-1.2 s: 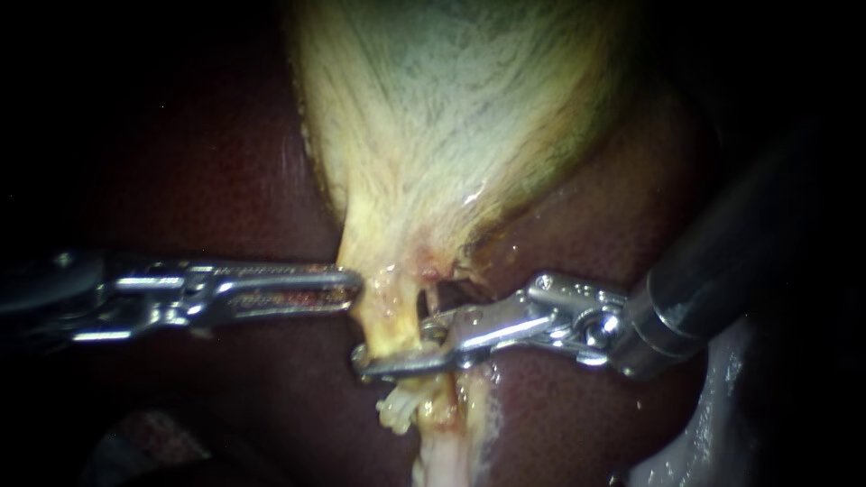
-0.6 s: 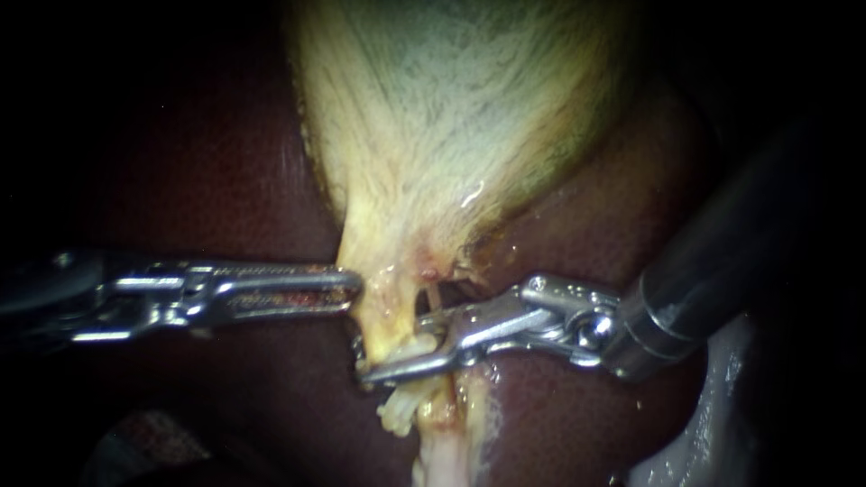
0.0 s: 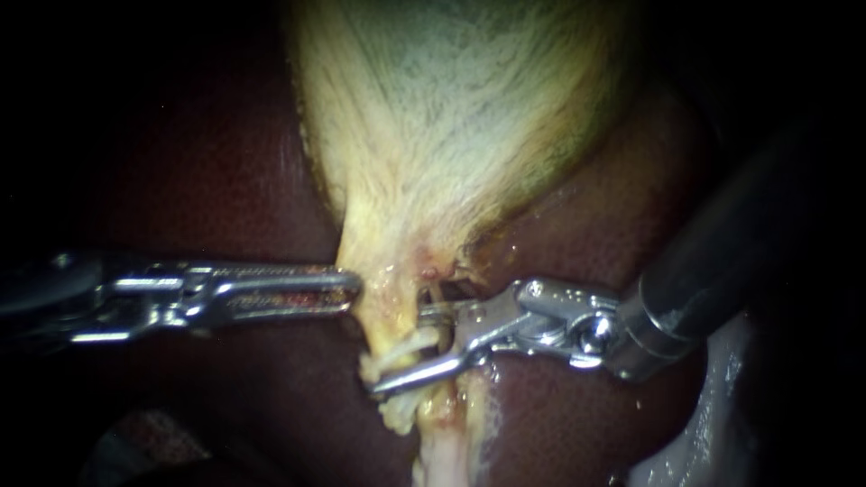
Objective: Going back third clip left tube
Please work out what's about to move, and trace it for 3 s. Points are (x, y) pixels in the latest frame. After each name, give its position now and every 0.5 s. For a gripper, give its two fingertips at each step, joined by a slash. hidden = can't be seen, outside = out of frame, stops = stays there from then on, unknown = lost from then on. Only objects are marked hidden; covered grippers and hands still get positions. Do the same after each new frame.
white surgical clip: (401, 354) (396, 353) (397, 347) (396, 348) (404, 349) (419, 349) (434, 349)
left gripper: (360, 283)/(356, 294) (359, 281)/(355, 294) (358, 282)/(354, 294) (357, 283)/(353, 295) (371, 285)/(367, 297) (394, 289)/(389, 302) (417, 294)/(411, 306)
right gripper: (368, 331)/(374, 392) (357, 338)/(363, 410) (411, 315)/(420, 390) (480, 277)/(490, 354) (511, 257)/(521, 336) (513, 259)/(523, 339) (516, 261)/(525, 342)

